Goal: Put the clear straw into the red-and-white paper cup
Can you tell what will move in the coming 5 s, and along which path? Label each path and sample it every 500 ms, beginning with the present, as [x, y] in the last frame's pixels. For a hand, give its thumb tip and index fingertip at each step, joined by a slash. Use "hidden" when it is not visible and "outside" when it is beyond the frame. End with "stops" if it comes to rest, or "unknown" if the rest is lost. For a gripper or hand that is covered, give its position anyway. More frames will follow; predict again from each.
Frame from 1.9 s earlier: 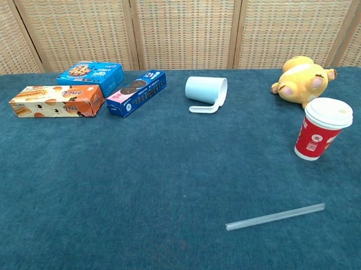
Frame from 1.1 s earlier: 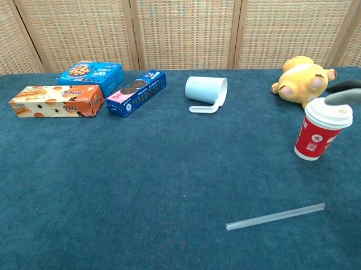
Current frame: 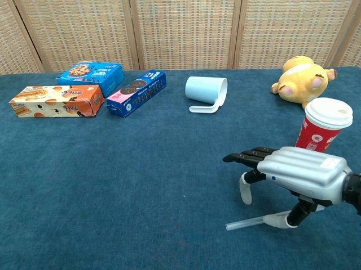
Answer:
clear straw: [276, 217] [276, 217] [276, 218] [276, 216] [270, 192] [252, 79] [268, 28] [290, 22] [319, 32] [327, 44] [330, 53]
robot hand: [264, 219]/[248, 203] [267, 228]/[253, 214] [268, 227]/[259, 217] [267, 226]/[262, 219] [261, 201]/[255, 194] [247, 84]/[240, 79] [262, 19]/[259, 17] [280, 2]/[276, 0] [314, 16]/[308, 13] [323, 35]/[316, 31] [325, 48]/[319, 44]

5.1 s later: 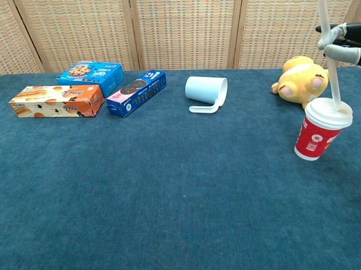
clear straw: [330, 55] [326, 60] [325, 63] [325, 67] [324, 70] [325, 74] [326, 80] [328, 72] [335, 71] [335, 74] [341, 80]
robot hand: [325, 51]/[319, 46] [322, 57]/[315, 53] [320, 61]/[314, 56] [322, 65]/[315, 61] [320, 68]/[314, 64] [321, 76]/[315, 72] [323, 82]/[316, 80] [326, 75]/[318, 73] [332, 73]/[324, 70] [332, 75]/[325, 72] [333, 79]/[326, 73]

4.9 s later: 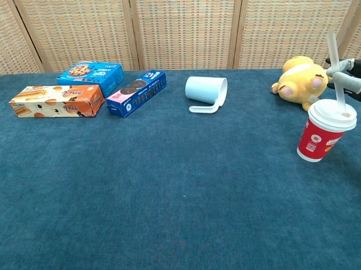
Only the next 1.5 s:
clear straw: [337, 75] [354, 100] [355, 103] [356, 104]
robot hand: [334, 77]/[328, 73] [327, 86]/[320, 74] [330, 82]/[324, 58] outside

